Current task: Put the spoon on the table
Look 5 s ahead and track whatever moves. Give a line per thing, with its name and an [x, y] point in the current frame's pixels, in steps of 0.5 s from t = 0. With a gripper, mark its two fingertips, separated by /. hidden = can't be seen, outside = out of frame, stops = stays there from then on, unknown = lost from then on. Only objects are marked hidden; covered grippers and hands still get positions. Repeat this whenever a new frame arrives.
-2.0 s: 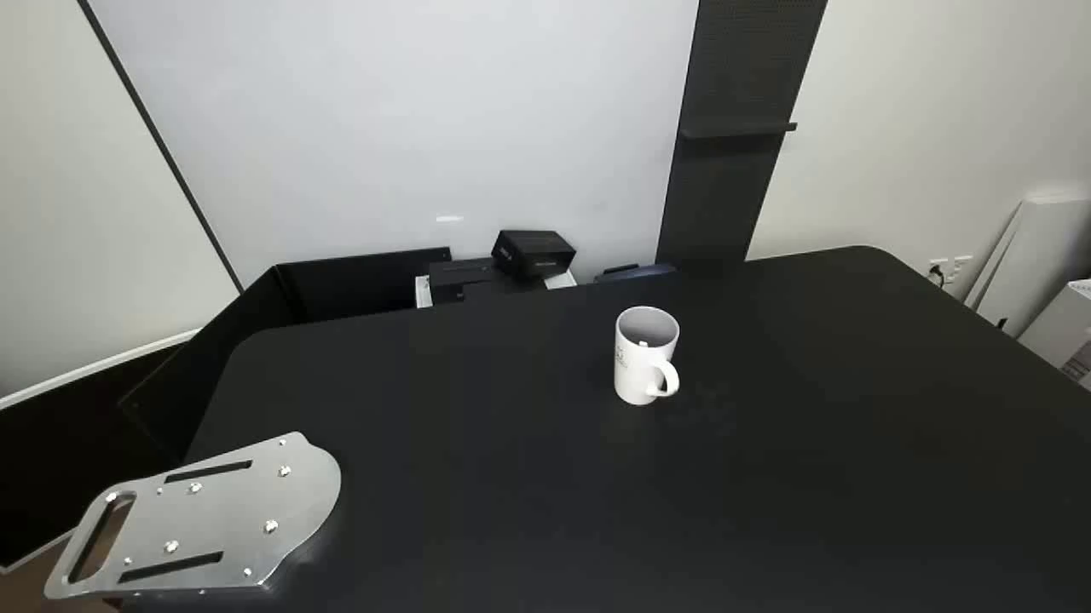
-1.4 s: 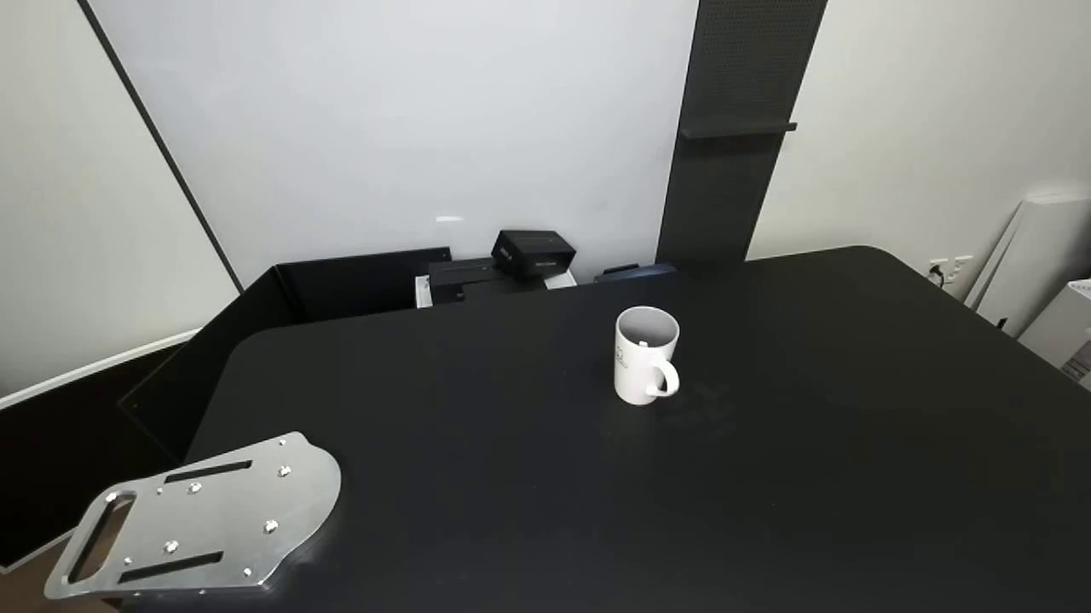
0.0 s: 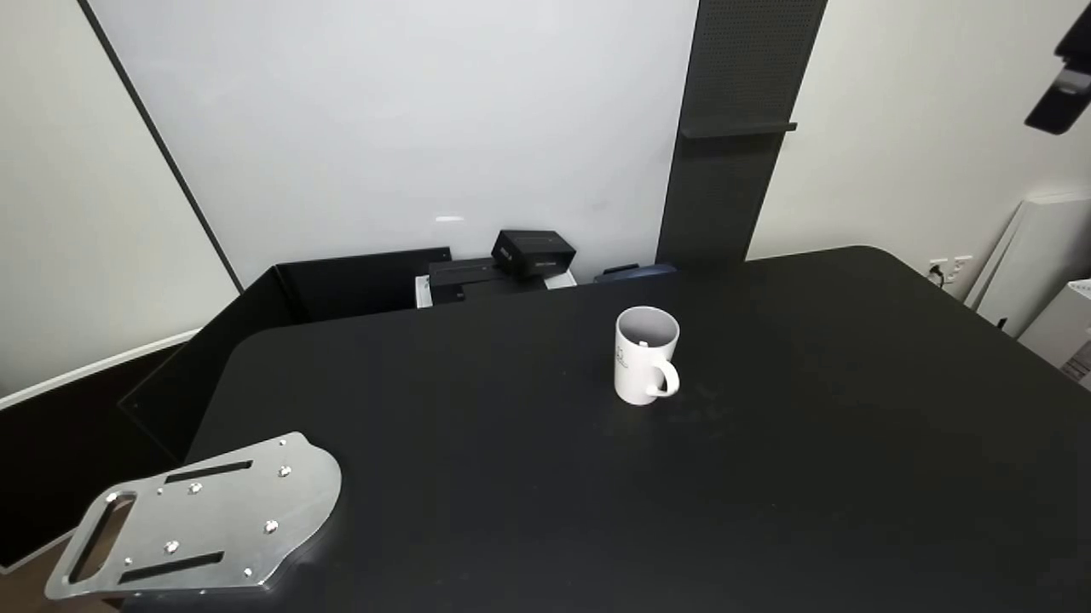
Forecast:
gripper: outside/[1044, 122] [965, 79]/[926, 111] [839, 100]/[820, 148] [745, 154]/[735, 210] [704, 203]/[691, 259] [701, 206]/[688, 262] [690, 220]/[681, 280] [670, 261]/[665, 322] [675, 277]/[673, 339] [676, 295]/[675, 357] [660, 303]/[659, 364]

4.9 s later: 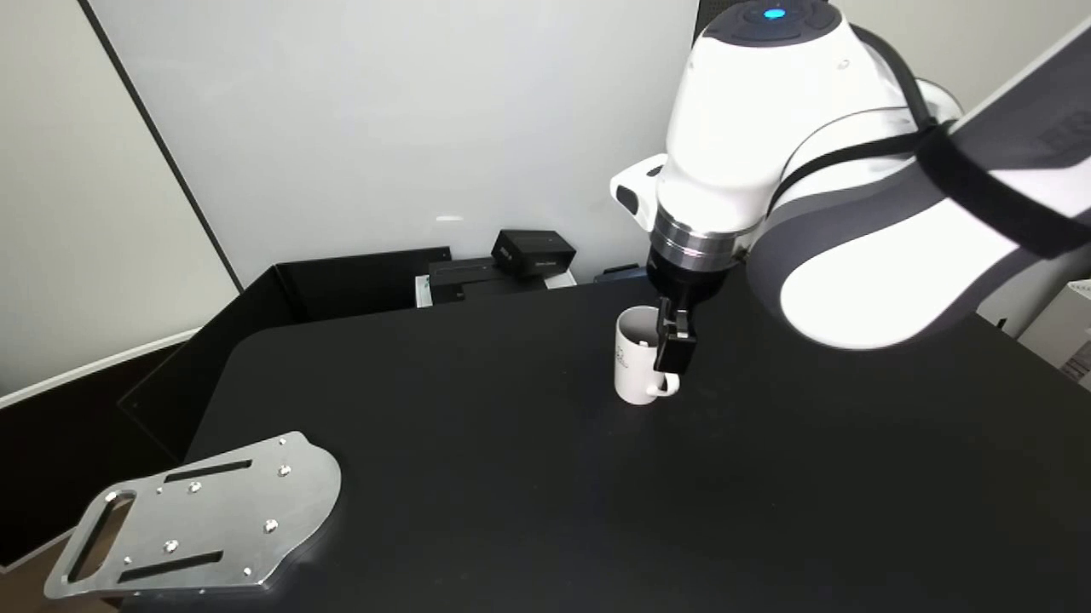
white plastic spoon: [641, 361] [641, 361] [641, 361] [641, 361] [641, 361] [643, 356] [649, 340] [656, 302] [673, 282] [691, 263] [718, 262]
gripper: [662, 303]/[661, 364] [647, 307]/[646, 368] [647, 301]/[647, 360] [651, 300]/[650, 357] [648, 319]/[647, 347] [651, 329]/[651, 331] [661, 310]/[660, 311] [669, 264]/[669, 265] [683, 213]/[682, 214] [697, 180]/[696, 181] [735, 218]/[734, 219]

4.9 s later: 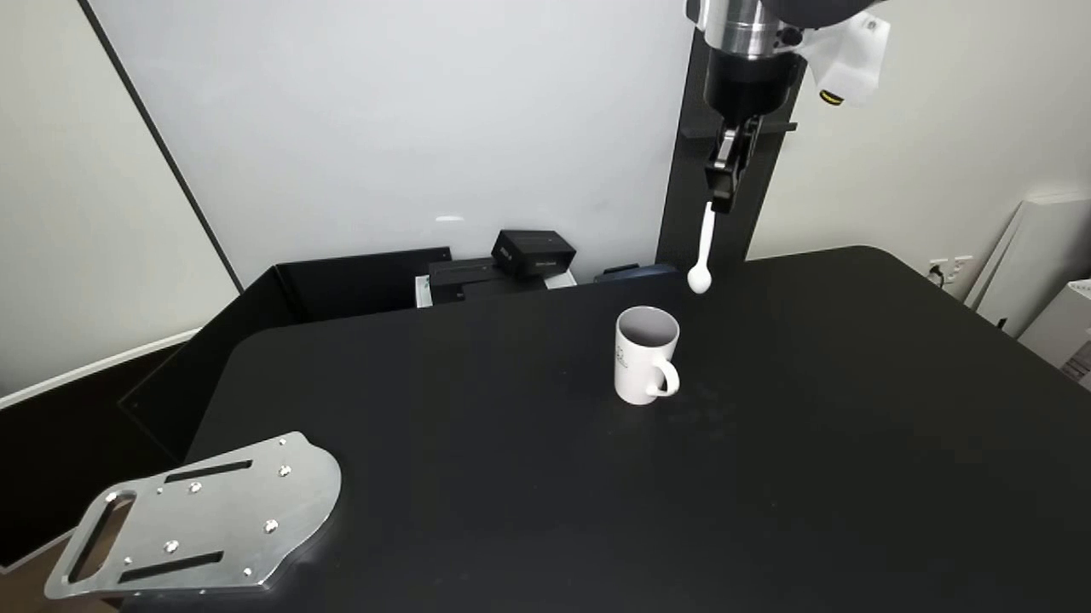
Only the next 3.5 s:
white plastic spoon: [704, 249] [757, 298] [805, 340] hidden hidden hidden hidden [840, 390]
gripper: [720, 206]/[720, 207] [772, 254]/[771, 255] [819, 304]/[819, 305] [832, 321]/[832, 323] [840, 349]/[839, 351] [839, 377]/[838, 378] [850, 395]/[843, 407] [826, 367]/[803, 406]

